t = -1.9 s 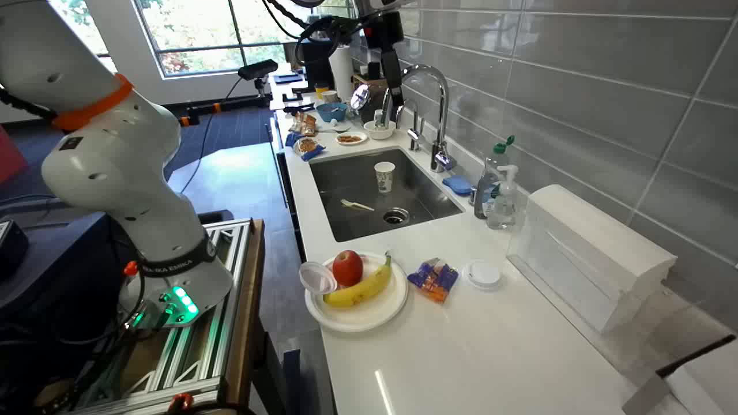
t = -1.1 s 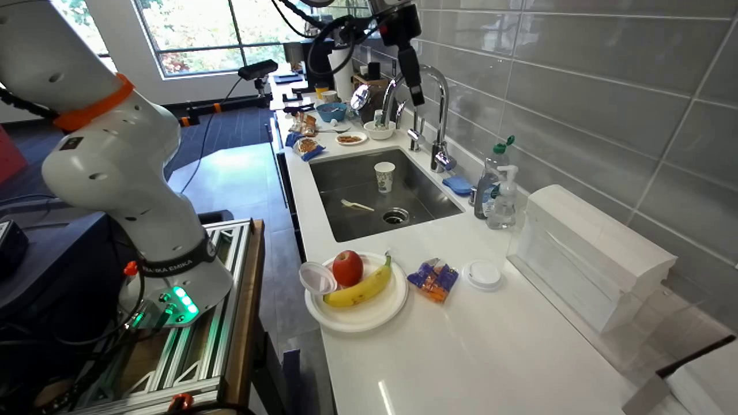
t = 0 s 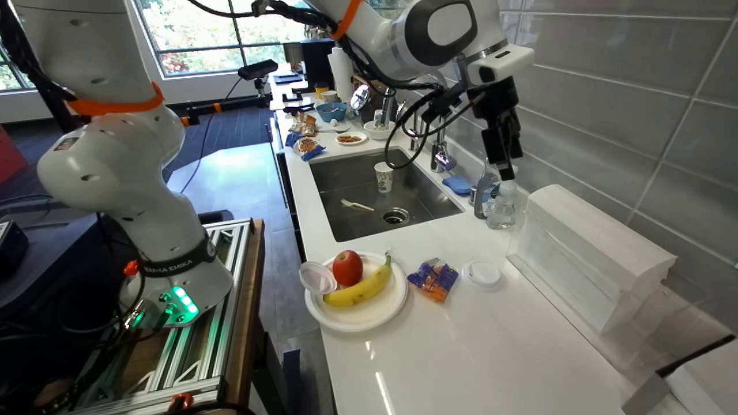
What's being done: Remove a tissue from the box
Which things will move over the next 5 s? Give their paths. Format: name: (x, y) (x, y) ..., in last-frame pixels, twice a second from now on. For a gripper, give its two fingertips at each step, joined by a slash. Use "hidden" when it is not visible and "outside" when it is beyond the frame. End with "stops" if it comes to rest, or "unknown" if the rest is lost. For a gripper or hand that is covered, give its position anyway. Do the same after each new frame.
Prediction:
gripper: (510, 179)/(517, 158) (528, 187)/(538, 165) (543, 199)/(557, 176) (563, 218)/(581, 194) (574, 223)/(589, 203) (580, 223)/(590, 210) (586, 217)/(589, 213) (585, 219)/(589, 213) (587, 215)/(587, 215) (599, 198)/(599, 198) (613, 178)/(614, 178)

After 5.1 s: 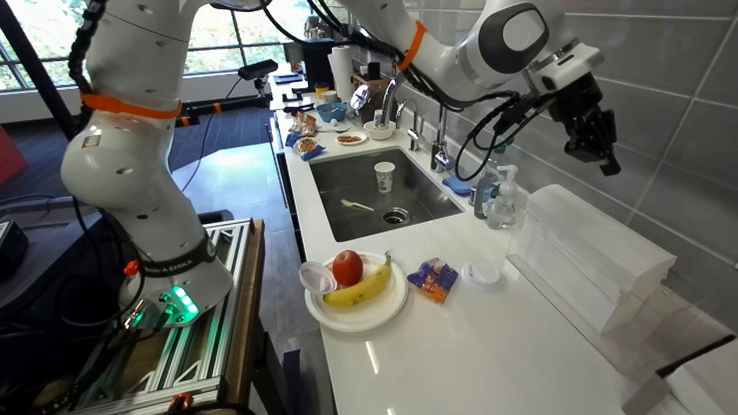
white paper tissue: (601, 228) (601, 228) (601, 229) (601, 230) (601, 231) (602, 231) (603, 230) (604, 229) (605, 225) (614, 207) (628, 181)
gripper: (614, 174)/(614, 173) (589, 190)/(593, 185) (572, 218)/(591, 199) (569, 222)/(596, 197) (574, 226)/(591, 210) (581, 221)/(592, 211) (583, 218)/(593, 208) (588, 213)/(588, 213) (591, 209)/(591, 208) (606, 179)/(606, 179) (627, 137)/(627, 137)

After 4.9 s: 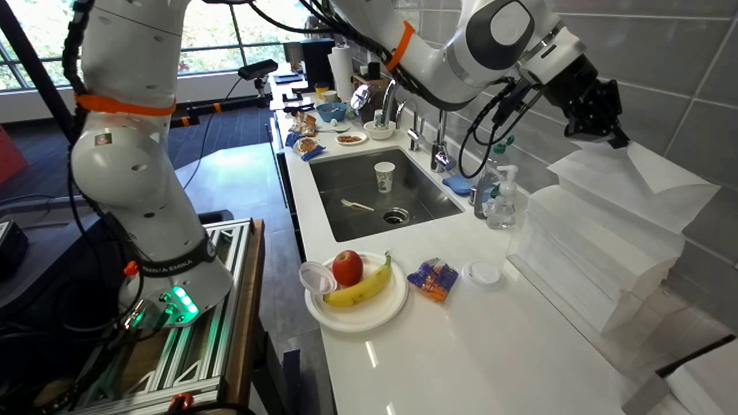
white paper tissue: (632, 182) (617, 177) (602, 171) (596, 152) (607, 108) (600, 116) (540, 214) (475, 267) (424, 278) (403, 283) (385, 287)
gripper: (623, 145)/(623, 145) (622, 125)/(622, 125) (604, 126)/(604, 126) (566, 116)/(566, 115) (583, 63)/(583, 62) (573, 73)/(573, 73) (523, 165)/(524, 164) (468, 220)/(468, 220) (422, 237)/(422, 237) (389, 246)/(389, 246) (363, 246)/(372, 245)

